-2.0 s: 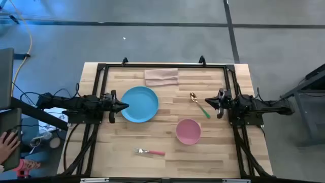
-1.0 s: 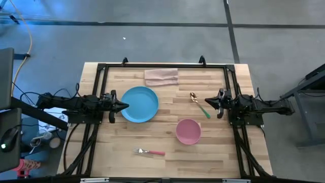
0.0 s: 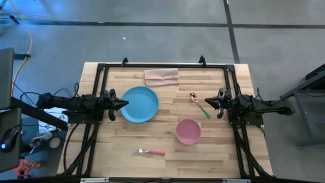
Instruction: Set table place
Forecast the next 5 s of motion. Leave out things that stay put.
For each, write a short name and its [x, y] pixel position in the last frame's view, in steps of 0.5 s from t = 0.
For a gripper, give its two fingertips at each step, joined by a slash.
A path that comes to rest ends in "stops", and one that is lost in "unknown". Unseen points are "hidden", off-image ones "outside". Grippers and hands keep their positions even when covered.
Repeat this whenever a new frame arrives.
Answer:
blue plate: [140, 104] [140, 104] [140, 104] [140, 104] [140, 105] [143, 107] [149, 113] [152, 116] [152, 116] [158, 115] [160, 113]
robot's left gripper: [129, 103]/[129, 103] [129, 100]/[129, 101] [130, 96]/[130, 96] [139, 101]/[139, 101] [141, 103]/[141, 103] [145, 108]/[145, 108] [156, 114]/[156, 114] [140, 91]/[140, 91] [125, 79]/[125, 79] stops
robot's right gripper: [205, 100]/[205, 100] [205, 100]/[205, 100] [207, 93]/[207, 93] [209, 83]/[209, 83] [209, 69]/[209, 69] [205, 67]/[205, 67] [204, 68]/[204, 68] [173, 98]/[173, 98] [158, 114]/[158, 114] [167, 113]/[167, 113] [165, 110]/[165, 110]

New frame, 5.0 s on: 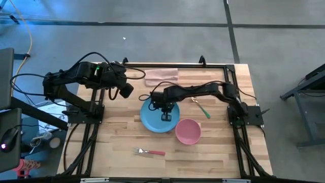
pink bowl: [188, 132] [188, 132] [188, 132] [189, 132] [187, 129] [166, 110] [160, 115] [160, 113] [160, 111] stops
robot's right gripper: [165, 110]/[165, 110] [196, 104]/[196, 103] [195, 122]/[198, 117] [195, 126]/[198, 121] [191, 121]/[192, 121] [167, 100]/[167, 100] [163, 107]/[163, 107] [164, 104]/[164, 104] [165, 104]/[166, 101] [176, 93]/[178, 89] [201, 101]/[204, 99]

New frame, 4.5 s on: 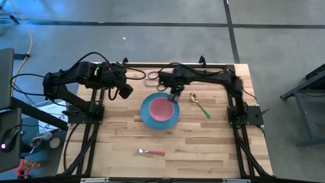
robot's left gripper: [125, 79]/[125, 79] [125, 80]/[125, 80] [129, 106]/[129, 106] [135, 108]/[135, 108] [142, 109]/[142, 109] [144, 109]/[144, 109] [138, 108]/[138, 108] [129, 90]/[130, 90] [125, 86]/[129, 90] [125, 87]/[129, 91] [125, 89]/[129, 92]
robot's right gripper: [176, 93]/[178, 89] [201, 101]/[204, 99] [198, 99]/[201, 96] [197, 97]/[200, 94] [198, 97]/[200, 94] [198, 97]/[201, 95] [201, 102]/[204, 99] [201, 108]/[203, 105] [198, 106]/[200, 104] [199, 107]/[199, 106] [205, 96]/[205, 96]

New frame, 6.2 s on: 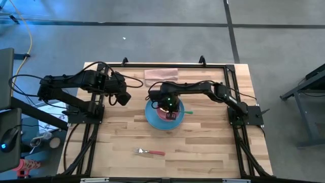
robot's left gripper: [120, 88]/[124, 92] [120, 88]/[124, 91] [121, 88]/[125, 92] [121, 88]/[125, 92] [121, 88]/[125, 92] [121, 88]/[125, 92] [127, 92]/[130, 96] [134, 115]/[135, 120] [135, 131]/[135, 136] [131, 146]/[133, 151] [133, 149]/[136, 152]
robot's right gripper: [176, 112]/[176, 112] [173, 111]/[173, 111] [172, 110]/[173, 108] [172, 95]/[172, 95] [176, 96]/[176, 96] [173, 100]/[173, 100] [178, 88]/[178, 88] [188, 75]/[188, 75] [194, 74]/[194, 74] [194, 76]/[194, 76] [193, 81]/[194, 81]

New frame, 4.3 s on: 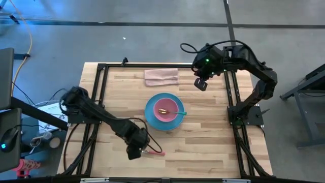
pink-handled fork: [150, 151] [150, 152] [151, 153] [152, 153] [153, 153] [152, 146] [149, 140] [149, 140] [153, 137] [155, 135] [155, 133]
robot's left gripper: [134, 142]/[135, 147] [132, 148]/[135, 152] [136, 149]/[139, 152] [135, 150]/[138, 153] [137, 152]/[137, 152] [137, 150]/[137, 150] [134, 142]/[134, 142] [134, 143]/[134, 143] [138, 141]/[138, 141] [138, 136]/[138, 136] [139, 136]/[139, 136]
robot's right gripper: [195, 75]/[195, 75] [194, 79]/[194, 79] [194, 80]/[194, 80] [194, 79]/[194, 79] [194, 79]/[194, 79] [190, 90]/[190, 90] [183, 95]/[183, 95] [179, 108]/[179, 108] [172, 125]/[172, 123] [169, 132]/[168, 129] [167, 135]/[166, 133]

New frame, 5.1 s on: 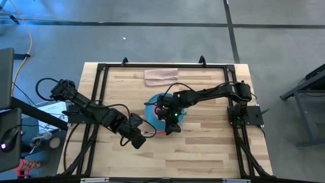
pink-handled fork: [155, 133] [155, 133] [156, 132] [160, 131] [160, 131] [162, 113] hidden [197, 100] [192, 112] [190, 118] [193, 116]
robot's left gripper: [139, 136]/[139, 136] [139, 136]/[139, 136] [140, 135]/[140, 135] [142, 134]/[142, 134] [143, 134]/[143, 134] [141, 105]/[144, 108] [144, 91]/[145, 93] [148, 82]/[149, 84] [147, 77]/[148, 78] stops
robot's right gripper: [167, 135]/[166, 132] [166, 129]/[165, 126] [166, 132]/[166, 129] [167, 136]/[166, 133] [168, 135]/[168, 135] [180, 98]/[180, 98] [209, 91]/[209, 91] [194, 105]/[194, 105] [189, 122]/[189, 122] [188, 127]/[188, 127] [195, 121]/[195, 121]

